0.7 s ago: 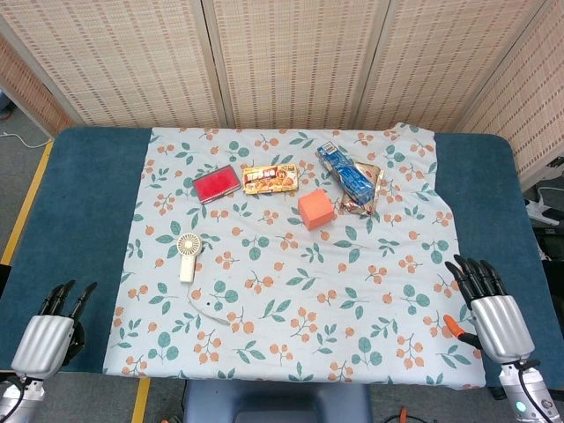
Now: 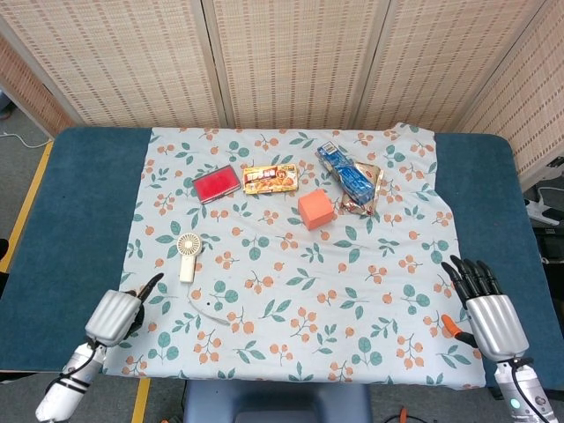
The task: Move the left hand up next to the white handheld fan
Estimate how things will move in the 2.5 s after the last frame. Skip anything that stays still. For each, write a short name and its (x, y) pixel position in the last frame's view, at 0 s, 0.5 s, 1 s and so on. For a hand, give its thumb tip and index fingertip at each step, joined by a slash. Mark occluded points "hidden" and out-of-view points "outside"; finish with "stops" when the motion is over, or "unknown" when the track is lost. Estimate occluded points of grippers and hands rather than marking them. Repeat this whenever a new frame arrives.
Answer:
left robot hand: (140, 307)/(163, 274) (157, 292)/(178, 261) (162, 287)/(184, 258) stops

